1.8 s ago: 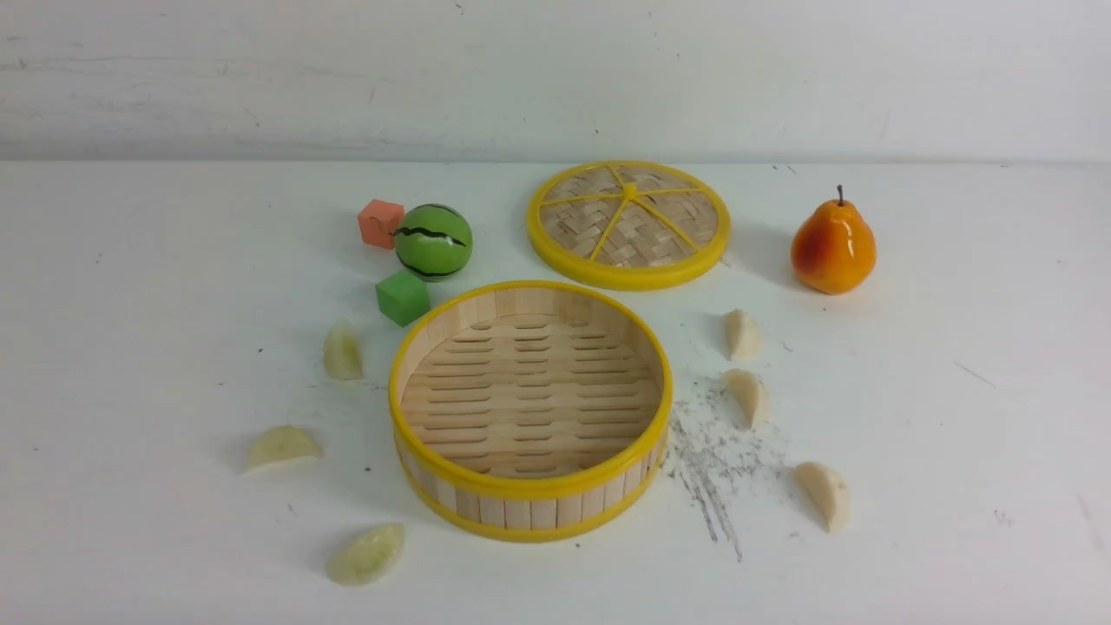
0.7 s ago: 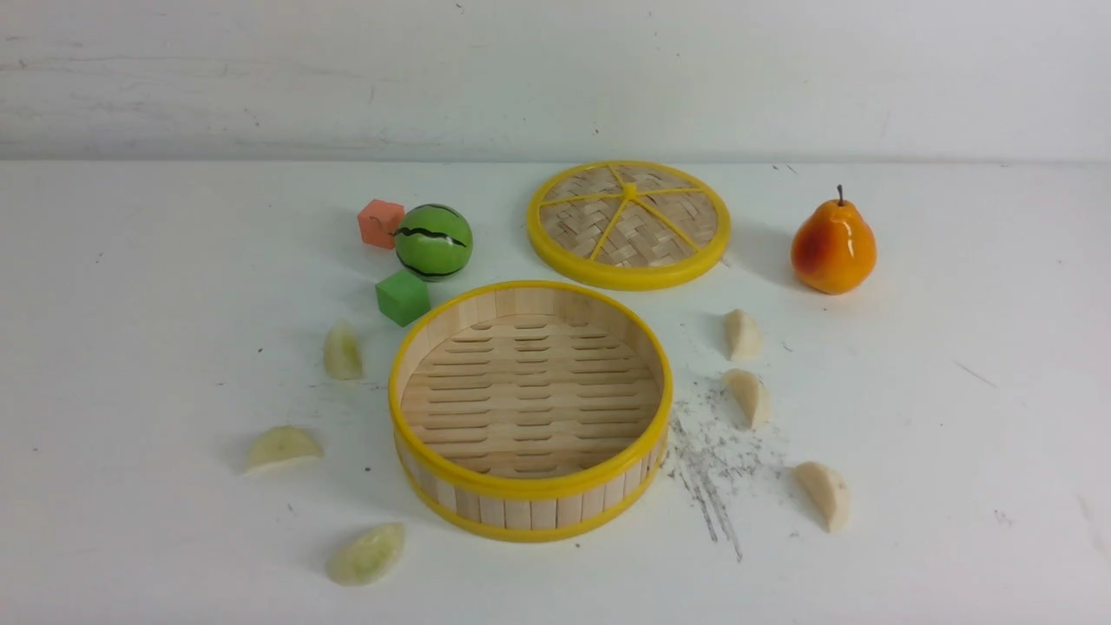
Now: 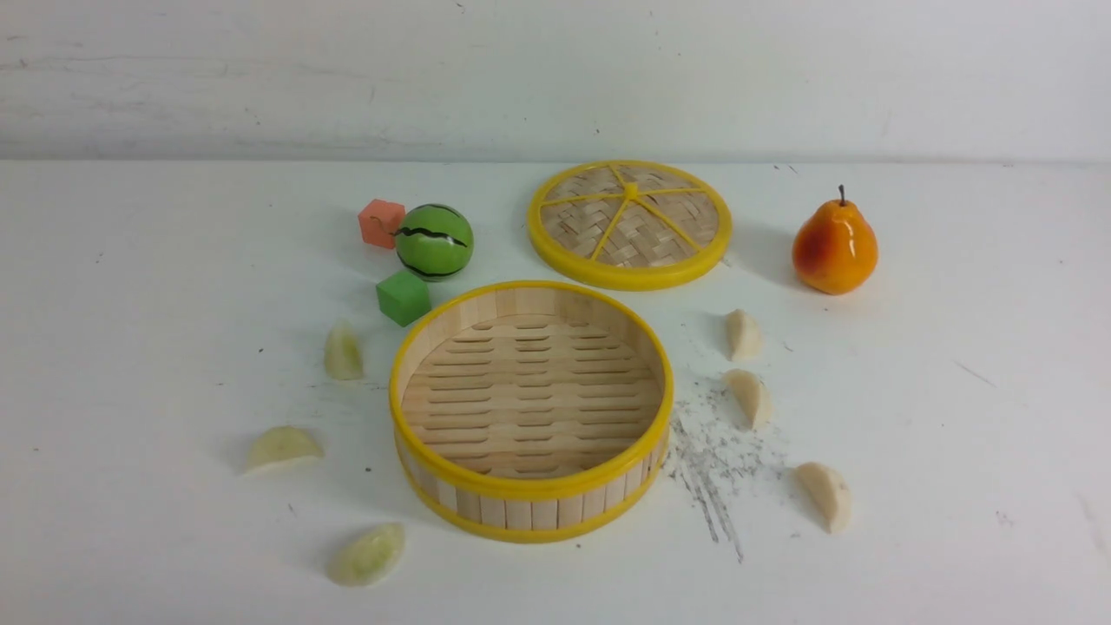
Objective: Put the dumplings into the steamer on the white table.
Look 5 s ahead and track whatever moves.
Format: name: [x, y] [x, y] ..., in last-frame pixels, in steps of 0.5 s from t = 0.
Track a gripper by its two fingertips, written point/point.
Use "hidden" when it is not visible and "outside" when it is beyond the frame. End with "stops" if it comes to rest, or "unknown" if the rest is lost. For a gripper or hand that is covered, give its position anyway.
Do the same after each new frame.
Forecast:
pale green dumpling: [366, 554] [366, 554] [366, 554] [365, 555] [380, 530] [424, 467] [468, 404] [496, 365] stops
robot's left gripper: outside outside [41, 339]/[50, 335] [356, 509]/[359, 509] [354, 531]/[393, 566] [424, 391]/[454, 402] [492, 353]/[520, 358] [398, 299]/[447, 316] [239, 386]/[275, 395] [276, 430]/[300, 449] [270, 447]/[302, 448]
robot's right gripper: outside outside outside [1004, 589]/[1005, 588] [952, 573]/[954, 572] [952, 560]/[954, 559] stops

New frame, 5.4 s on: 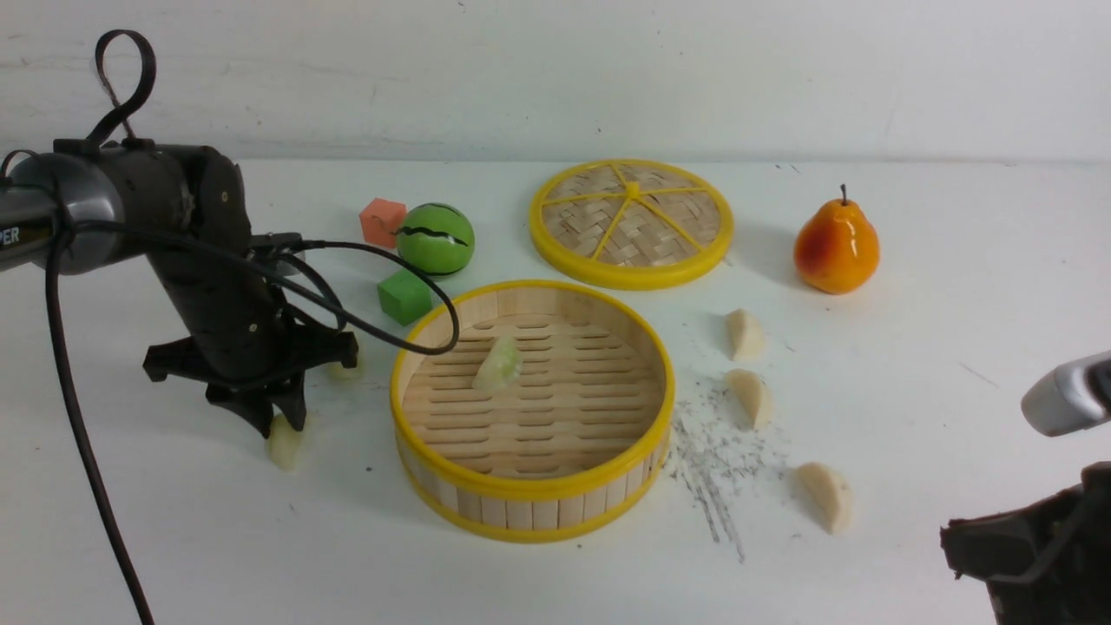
pale green dumpling: [283, 439] [277, 436] [350, 419] [442, 397] [534, 376] [552, 371] stops
pale green dumpling: [344, 352] [344, 352] [344, 352] [344, 352] [344, 352] [341, 339] [337, 321] [334, 304] hidden hidden [597, 358]
robot's left gripper: [270, 423]/[293, 422] [269, 429]/[303, 429] [443, 271]/[476, 271] [539, 363]/[568, 369] [531, 251]/[577, 260] [285, 317]/[332, 313] [312, 351]/[355, 344] [326, 345]/[355, 343] [550, 324]/[581, 329] [586, 369]/[624, 377] [544, 287]/[593, 298]

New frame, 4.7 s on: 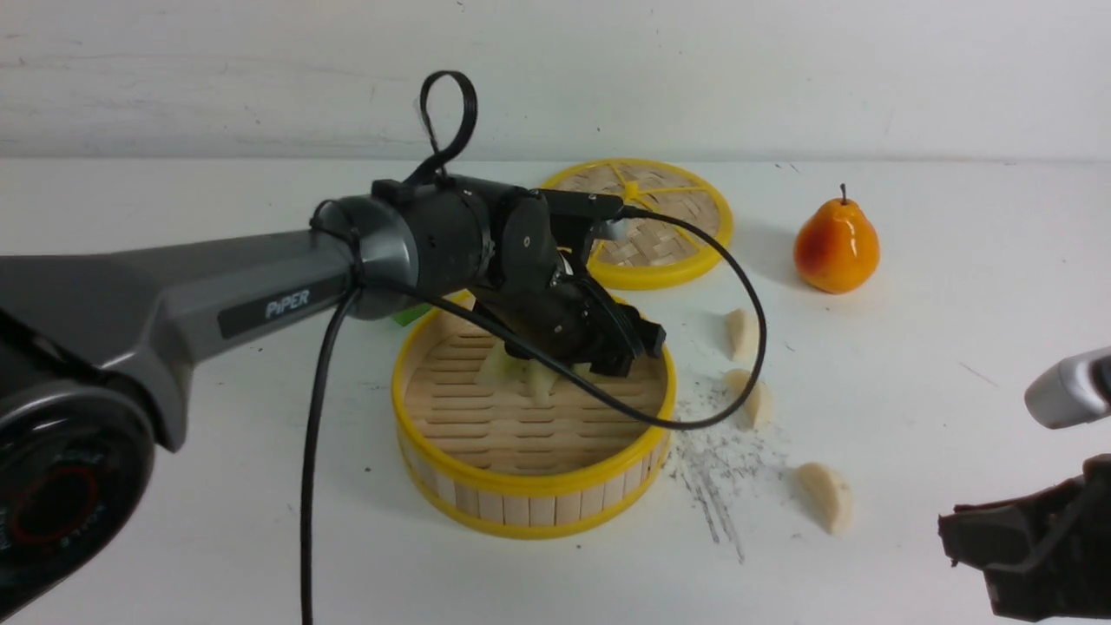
white dumpling: [825, 495] [825, 495] [828, 496] [687, 473] [546, 450] [489, 440] stops
white dumpling: [746, 396] [746, 396] [746, 396] [746, 396] [746, 396] [745, 393] [743, 387] [741, 382] [739, 358] [752, 385] [757, 402]
robot's left gripper: [579, 358]/[632, 369] [450, 172]/[472, 177] outside outside outside outside outside outside outside stops
robot's right gripper: [944, 535]/[958, 529] [891, 552]/[926, 539] [810, 468]/[851, 451] [791, 491]/[816, 480] [487, 374]/[515, 362] [452, 393]/[504, 370] [718, 316]/[770, 307] [748, 372]/[751, 371] [752, 342]/[753, 341] [762, 372]/[763, 372] [754, 393]/[775, 385]

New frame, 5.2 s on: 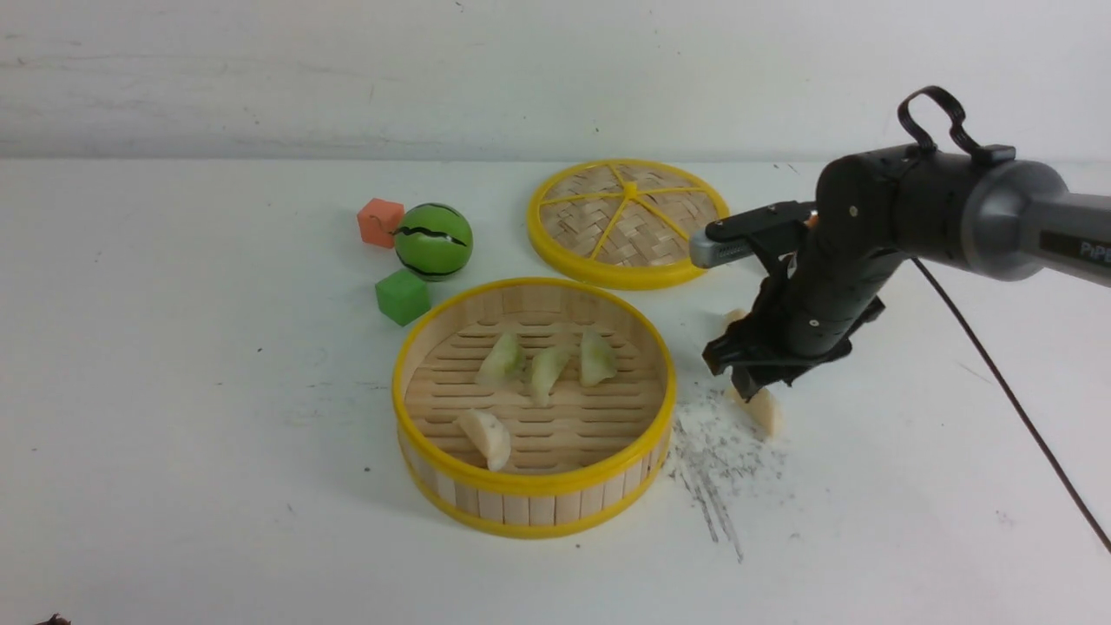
white dumpling: [759, 408] [768, 367] [618, 367] [549, 423] stops
white dumpling: [741, 333] [741, 333] [741, 333] [741, 333] [711, 344] [653, 365] [596, 386] [591, 399] [589, 412] stops
robot's right gripper: [741, 387]/[779, 373] [751, 390]/[773, 382] [546, 382]/[569, 373] [521, 373]/[580, 351] [723, 288]/[783, 284] [728, 330]/[757, 328] [578, 356]/[605, 350] [573, 415]/[607, 404] [638, 190]/[683, 172] [908, 360]/[908, 360] [1045, 594]/[1046, 593]

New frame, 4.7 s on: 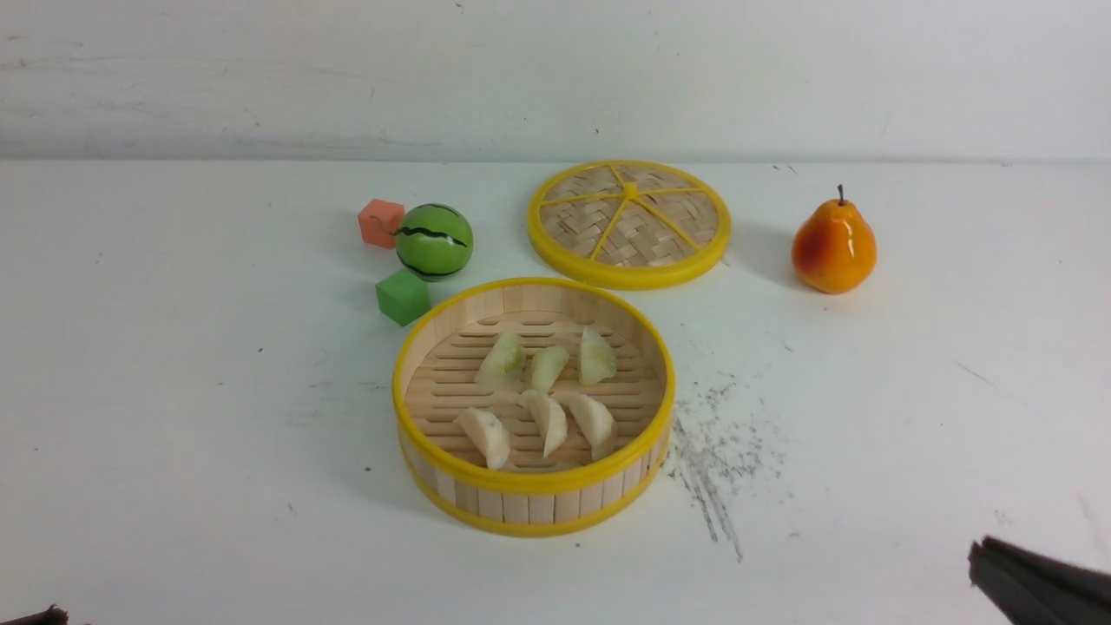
robot's right gripper: [965, 540]/[965, 540] [1073, 587]/[1074, 586] outside outside outside outside outside stops

